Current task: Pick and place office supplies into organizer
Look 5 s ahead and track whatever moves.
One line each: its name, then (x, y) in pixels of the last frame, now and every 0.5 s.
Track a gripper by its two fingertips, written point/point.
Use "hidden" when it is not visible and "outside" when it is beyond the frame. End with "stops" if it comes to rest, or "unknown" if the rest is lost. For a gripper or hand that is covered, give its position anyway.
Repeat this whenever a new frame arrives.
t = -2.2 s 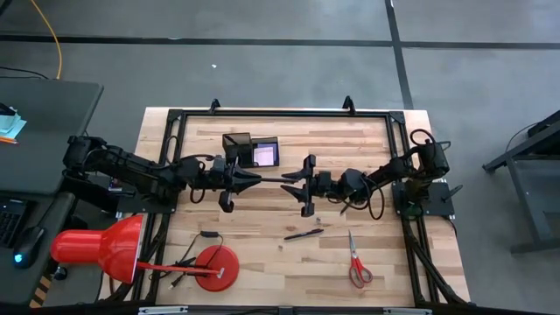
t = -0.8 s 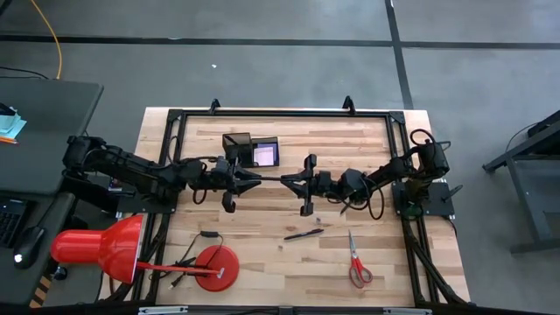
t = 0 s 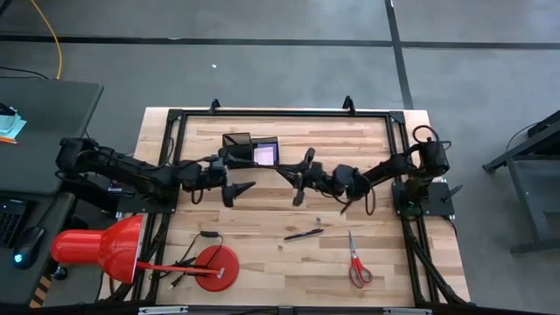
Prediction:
black pen: (264, 166) (246, 157) (261, 124) (254, 128) (244, 135) (237, 142) (233, 141) stops
robot's left gripper: (252, 163)/(255, 183) (231, 158)/(232, 178) (222, 145)/(224, 163) (217, 140)/(225, 155) (218, 142)/(225, 157) (219, 144)/(226, 159) (219, 145)/(226, 160) (219, 146)/(226, 161) (220, 147)/(226, 162) (221, 147)/(226, 163) (225, 155)/(225, 174)
robot's right gripper: (276, 168)/(277, 166) (251, 152)/(251, 150) (264, 121)/(265, 119) (255, 130)/(256, 128) (246, 131)/(247, 130) (245, 132)/(246, 129) (240, 146)/(242, 139) (234, 203)/(232, 195) (238, 241)/(234, 233) (274, 240)/(270, 231) (298, 236)/(296, 227)

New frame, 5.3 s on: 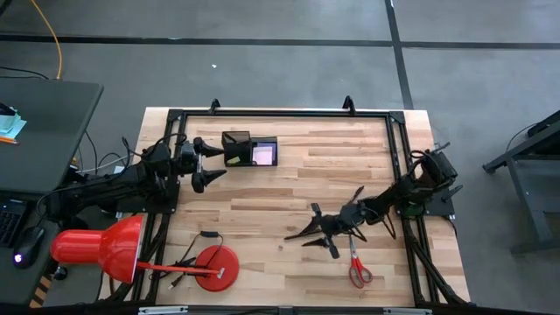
black pen: (304, 234) (304, 234) (304, 234) (300, 229) (296, 222) (289, 218) (278, 210) (272, 198) stops
robot's left gripper: (226, 152)/(227, 171) (229, 158)/(226, 177) (236, 168)/(230, 190) (238, 162)/(235, 183) (238, 162)/(235, 182) (239, 165)/(237, 184) (249, 172)/(248, 190) (263, 187)/(259, 205) (262, 186)/(261, 199) (261, 191)/(260, 198) (261, 193)/(260, 197)
robot's right gripper: (302, 246)/(298, 237) (305, 240)/(303, 231) (309, 235)/(309, 228) (309, 232)/(309, 231) (302, 225)/(302, 223) (296, 217)/(296, 215) (282, 210)/(283, 209) (278, 199)/(278, 197) stops

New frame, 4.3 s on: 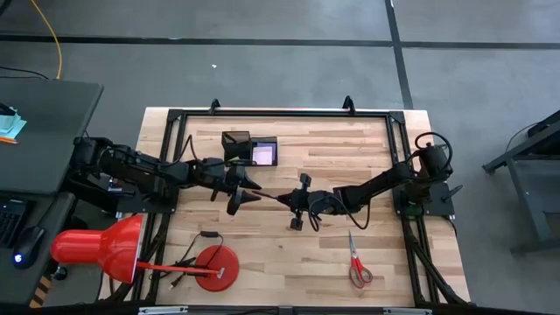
black pen: (271, 197) (271, 197) (271, 198) (273, 195) (275, 192) (279, 187) stops
robot's left gripper: (261, 190)/(260, 199) (261, 192)/(260, 197) (261, 194)/(261, 195) (261, 194)/(261, 194) (262, 189)/(262, 189) (265, 181)/(265, 182) stops
robot's right gripper: (278, 200)/(278, 198) (277, 199)/(277, 198) (277, 199)/(277, 198) (277, 202)/(278, 198) (278, 200)/(279, 195) (292, 203)/(293, 199) (305, 193)/(306, 188) (289, 199)/(289, 186) (289, 197)/(289, 184) (289, 186)/(290, 175) (289, 186)/(290, 177)

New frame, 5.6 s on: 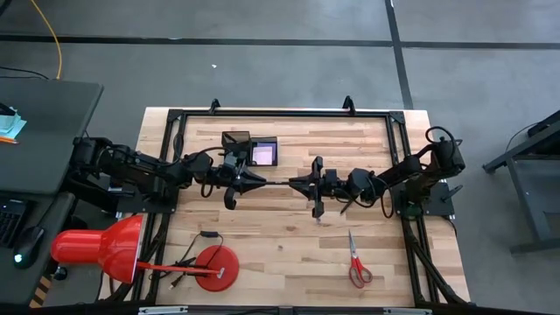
black pen: (281, 183) (281, 179) (279, 171) (278, 163) (265, 152) (252, 138) (246, 138) (242, 140) stops
robot's left gripper: (266, 182)/(265, 183) (266, 174)/(266, 177) (258, 161)/(261, 170) (239, 154)/(244, 169) (223, 153)/(227, 168) (219, 153)/(225, 167) (219, 153)/(225, 168) (219, 154)/(224, 168) (219, 154)/(226, 168) (220, 155)/(226, 168) (234, 163)/(237, 178)
robot's right gripper: (289, 184)/(290, 182) (289, 181)/(289, 179) (288, 179)/(289, 177) (288, 167)/(288, 165) (268, 151)/(269, 149) (255, 137)/(256, 135) (246, 135)/(247, 133) (244, 133)/(246, 127) (251, 157)/(252, 152) (246, 199)/(246, 194) (290, 215)/(291, 210)

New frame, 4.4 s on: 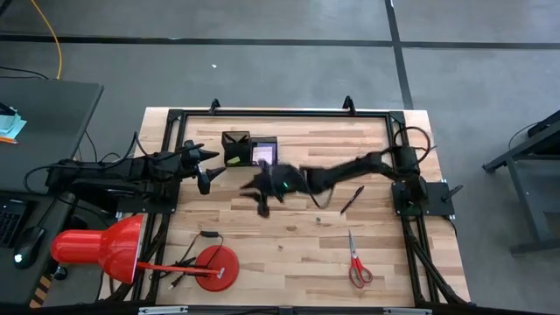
small metal pencil sharpener: (318, 220) (318, 220) (318, 220) (318, 220) (318, 220) (318, 220) (318, 220) (318, 220) (318, 220) (309, 215) (290, 202)
robot's left gripper: (220, 154)/(226, 168) (231, 163)/(234, 178) (247, 160)/(250, 175) (247, 161)/(250, 176) (247, 161)/(250, 176) (247, 161)/(250, 177) (247, 162)/(250, 177) (247, 162)/(250, 178) (247, 162)/(250, 178) (246, 161)/(250, 176) (238, 154)/(242, 169)
robot's right gripper: (239, 193)/(240, 188) (279, 211)/(280, 205) (314, 213)/(316, 209) (318, 216)/(322, 210) (319, 219)/(323, 213) (320, 222)/(323, 216) (320, 220)/(323, 214) (314, 222)/(317, 216) (316, 219)/(317, 217) (308, 215)/(309, 214) (290, 203)/(290, 203)

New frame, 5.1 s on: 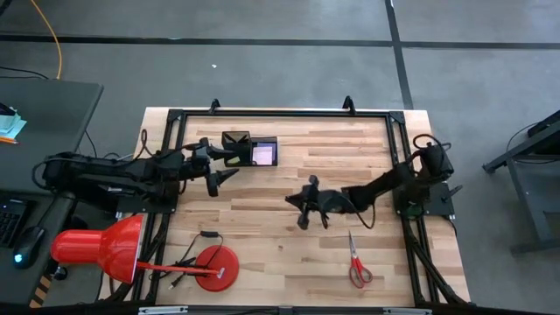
small metal pencil sharpener: (286, 199) (268, 177) (262, 158) hidden hidden hidden hidden (241, 159) stops
robot's left gripper: (235, 154)/(239, 169) (219, 147)/(224, 161) stops
robot's right gripper: (285, 200)/(285, 200) (267, 178)/(268, 178) (261, 160)/(261, 160) (243, 165)/(243, 165) (235, 161)/(235, 161) (238, 155)/(240, 152) (237, 167)/(240, 159) (238, 206)/(240, 198) (268, 221)/(270, 214) (290, 240)/(292, 231) (287, 245)/(291, 231)

